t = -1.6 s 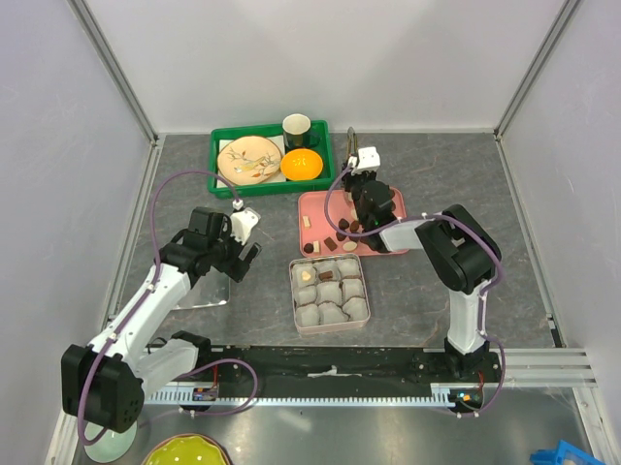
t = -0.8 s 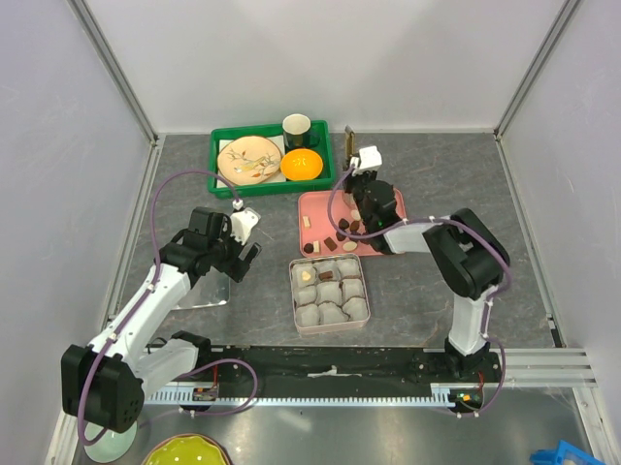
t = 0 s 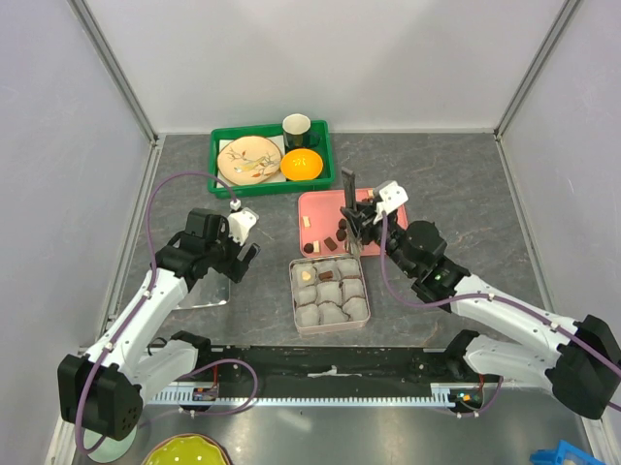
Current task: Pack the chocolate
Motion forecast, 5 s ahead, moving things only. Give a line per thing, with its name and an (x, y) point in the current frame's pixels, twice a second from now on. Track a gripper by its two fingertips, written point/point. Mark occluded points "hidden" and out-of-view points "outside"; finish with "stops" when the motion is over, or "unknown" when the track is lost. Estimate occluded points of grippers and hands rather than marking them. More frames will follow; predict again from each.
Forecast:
metal tongs: (350, 211) (345, 219) (343, 224) (343, 225) (338, 226) (320, 226) (301, 225) (292, 219) (294, 217) (312, 206) (311, 197)
oval white chocolate: (353, 248) (349, 256) (346, 261) (346, 264) stops
robot's left gripper: (221, 247)/(247, 267) (221, 247)/(247, 267) (221, 247)/(246, 266) (221, 247)/(246, 266) (220, 248)/(246, 268) (238, 202)/(264, 224) (274, 183)/(298, 209) (271, 184)/(296, 211) (252, 174)/(281, 199) (208, 180)/(241, 196) (212, 196)/(243, 212)
robot's right gripper: (344, 206)/(350, 202) (336, 222)/(342, 217) (333, 220)/(341, 214) (333, 221)/(342, 214) (336, 223)/(345, 216) (320, 229)/(327, 222) (294, 227)/(299, 220) (285, 233)/(290, 224) (286, 220)/(289, 215) (306, 196)/(311, 193) (308, 200)/(320, 193)

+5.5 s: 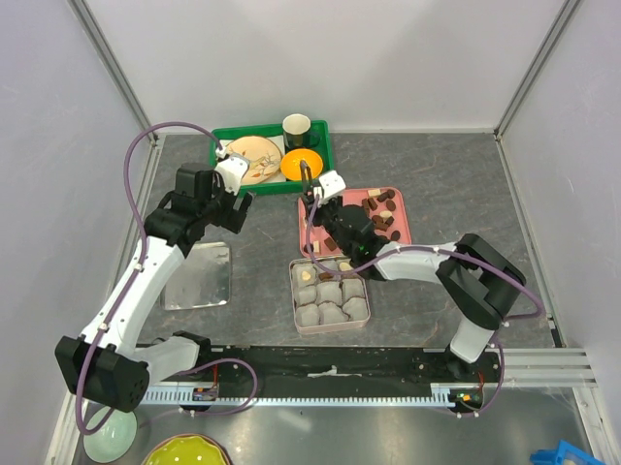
metal tongs: (308, 192) (303, 187) (303, 186) (306, 188) (309, 190) (316, 191) (314, 220) (302, 260) (297, 267) (297, 265) (293, 255)
rectangular white chocolate: (307, 221) (307, 221) (307, 221) (308, 221) (311, 222) (314, 221) (312, 249) (308, 288) (306, 295) stops
robot's left gripper: (212, 197)/(243, 213) (212, 201)/(243, 217) (211, 202)/(241, 219) (210, 203)/(240, 220) (209, 203)/(240, 220) (210, 205)/(240, 221) (210, 207)/(240, 224) (210, 208)/(240, 224) (210, 208)/(240, 225) (210, 210)/(239, 227) (238, 199)/(265, 220)
robot's right gripper: (302, 194)/(313, 188) (295, 183)/(306, 177) (296, 183)/(307, 178) (296, 182)/(307, 178) (303, 188)/(312, 184) (310, 185)/(316, 182) (309, 226)/(313, 220) (292, 263)/(295, 257) (287, 265)/(291, 259) (286, 267)/(292, 256) (285, 255)/(290, 247)

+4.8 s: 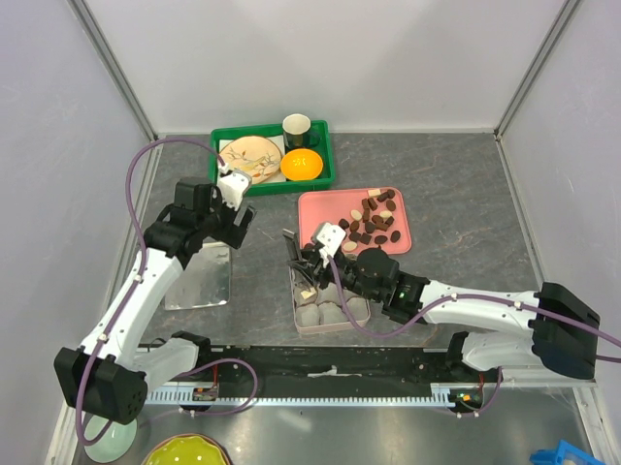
metal tongs: (298, 263) (286, 247) (279, 238) (277, 229) (277, 225) (278, 223) (304, 204) (349, 189) (360, 190) stops
robot's left gripper: (218, 212)/(246, 229) (263, 193)/(287, 218) (260, 188)/(286, 214) (255, 183)/(282, 207) (256, 184)/(283, 209) (258, 186)/(285, 211) (229, 178)/(260, 199) (212, 200)/(241, 215) (220, 224)/(245, 238) stops
robot's right gripper: (289, 261)/(294, 253) (276, 249)/(280, 241) (271, 238)/(275, 232) (269, 228)/(274, 222) (274, 222)/(279, 218) (272, 221)/(278, 216) (288, 201)/(291, 198) (351, 165)/(356, 164) (357, 172)/(363, 170) (351, 183)/(362, 181) (350, 179)/(361, 177)

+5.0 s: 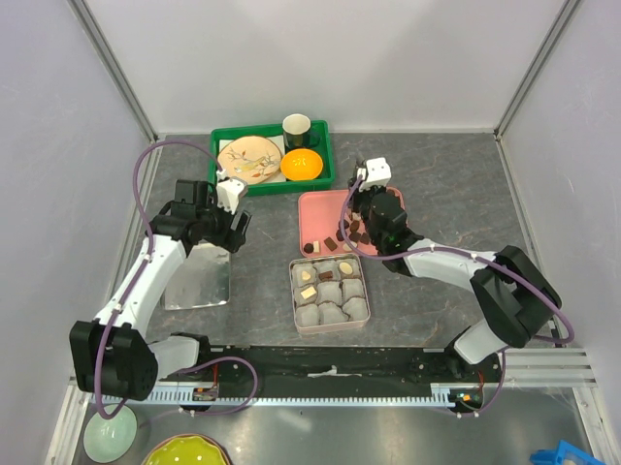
metal tongs: (358, 189) (356, 188) (356, 188) (358, 186) (353, 180) (338, 218) (329, 253) (329, 261) (329, 264) (331, 252) (336, 202)
oval white chocolate: (356, 215) (356, 215) (356, 215) (356, 213) (341, 205) (328, 244) (324, 280) (327, 288) (328, 294) stops
robot's right gripper: (350, 179)/(361, 177) (350, 179)/(362, 176) (351, 180)/(363, 177) (353, 179)/(361, 177) (350, 165)/(357, 163) (327, 220)/(334, 215) (320, 254)/(326, 248) (320, 258)/(326, 253) (319, 258)/(328, 250) (324, 248)/(328, 244) (330, 196)/(335, 194)

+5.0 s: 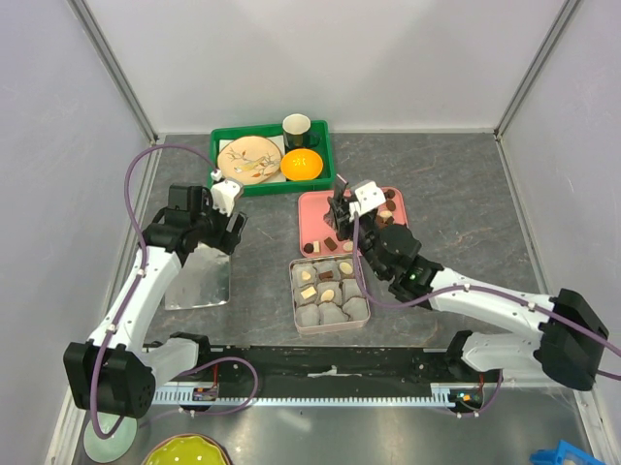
metal tongs: (336, 202) (345, 192) (344, 194) (344, 195) (345, 194) (347, 193) (352, 185) (354, 215) (354, 245) (354, 252) (354, 253)
rounded dark chocolate: hidden (343, 224) (343, 224) (343, 224) (344, 224) (346, 222) (344, 215) (345, 243) (351, 274) (354, 284) (354, 285)
robot's right gripper: (331, 196)/(335, 194) (341, 184)/(346, 182) (339, 183)/(349, 180) (337, 184)/(350, 180) (337, 185)/(350, 181) (340, 184)/(347, 182) (341, 168)/(348, 166) (346, 211)/(352, 207) (346, 241)/(352, 236) (344, 246)/(350, 241) (343, 247)/(352, 240)

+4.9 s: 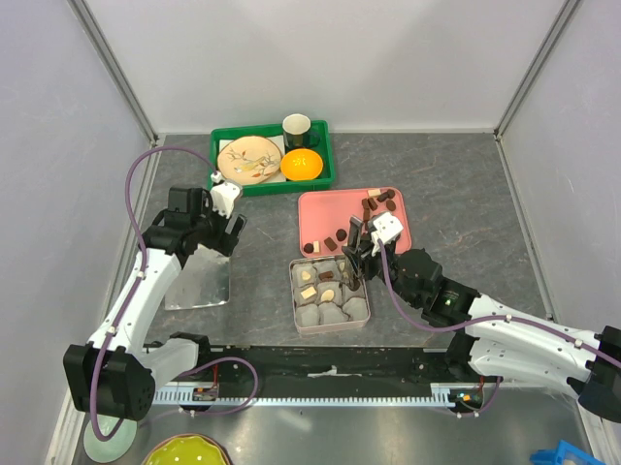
metal tongs: (354, 253) (353, 251) (354, 244) (350, 194) (368, 172) (367, 167) (366, 169) (367, 171) (367, 173) (362, 174) (336, 202)
brown chocolate piece: (366, 203) (366, 203) (366, 203) hidden (366, 203) (366, 203) (366, 203) (366, 204) (367, 204) (359, 202) (326, 230)
robot's right gripper: (343, 247)/(352, 240) (343, 246)/(353, 239) (346, 241)/(353, 236) (347, 183)/(352, 181) (364, 162)/(369, 161) (360, 157)/(372, 155) (360, 158)/(372, 156) (360, 161)/(372, 159) (361, 166)/(372, 164) (358, 166)/(364, 165) (330, 184)/(336, 181)

